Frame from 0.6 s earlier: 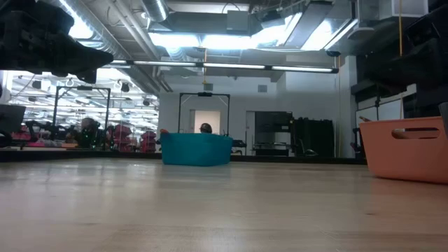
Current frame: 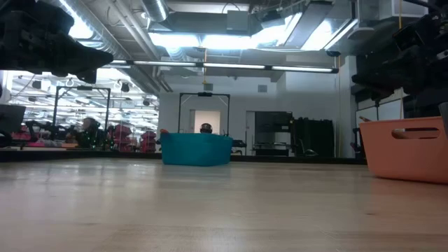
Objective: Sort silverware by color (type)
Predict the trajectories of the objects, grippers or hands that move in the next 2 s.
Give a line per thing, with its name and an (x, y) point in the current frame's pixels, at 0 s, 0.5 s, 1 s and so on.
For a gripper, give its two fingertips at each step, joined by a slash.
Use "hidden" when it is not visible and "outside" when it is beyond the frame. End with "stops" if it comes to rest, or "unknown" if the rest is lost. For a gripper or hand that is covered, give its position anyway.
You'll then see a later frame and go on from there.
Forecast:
robot's right gripper: (361, 76)/(355, 80) (361, 76)/(355, 80) (365, 62)/(359, 66) stops

